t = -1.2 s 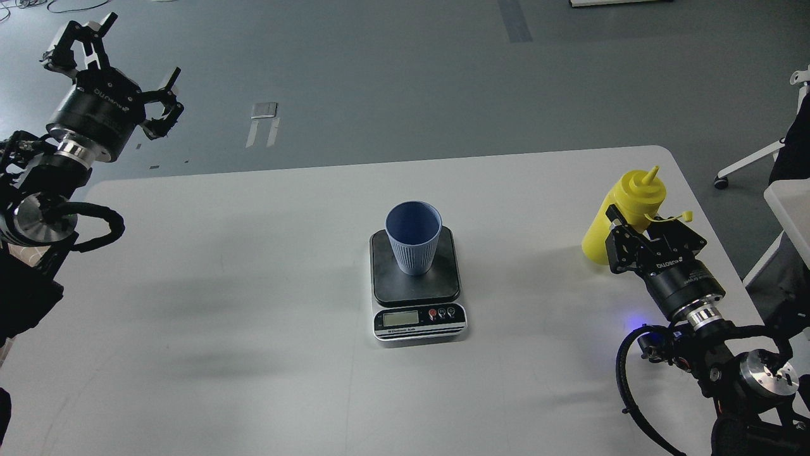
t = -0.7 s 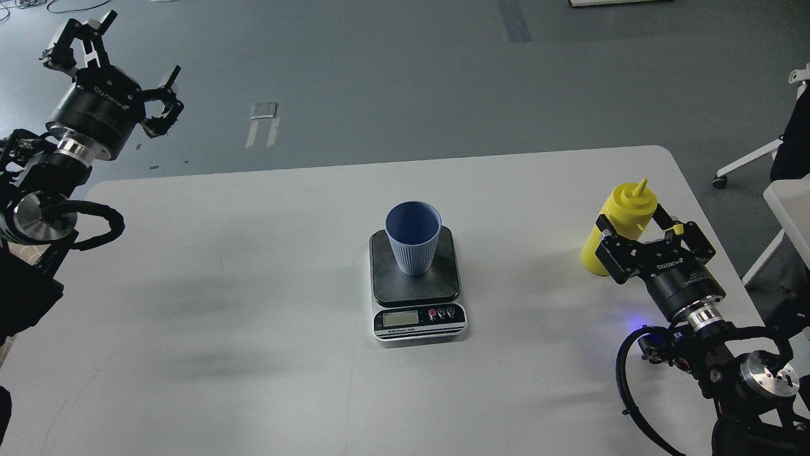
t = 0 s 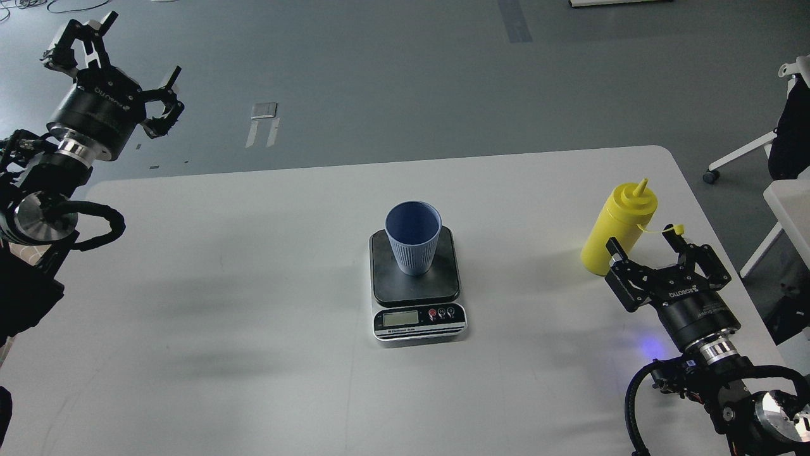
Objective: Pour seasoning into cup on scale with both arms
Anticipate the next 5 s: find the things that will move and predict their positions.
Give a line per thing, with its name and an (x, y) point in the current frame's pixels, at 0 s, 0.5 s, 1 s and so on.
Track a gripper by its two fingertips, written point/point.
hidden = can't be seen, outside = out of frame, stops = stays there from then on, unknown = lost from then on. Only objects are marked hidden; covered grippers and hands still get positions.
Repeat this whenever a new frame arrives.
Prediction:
robot's left gripper: (108, 15)/(167, 64) (114, 17)/(173, 65) (113, 15)/(172, 64) (112, 15)/(171, 64) (110, 14)/(169, 62) (111, 13)/(171, 62) (116, 15)/(174, 64) (125, 13)/(181, 63) outside/(191, 40) outside/(224, 10) outside
robot's right gripper: (670, 228)/(618, 238) (688, 250)/(630, 264) (688, 244)/(627, 262) (699, 234)/(635, 253) (717, 192)/(648, 215) (721, 128)/(648, 163) (715, 73)/(641, 120) (730, 15)/(652, 69) outside/(601, 1) outside outside/(535, 9)

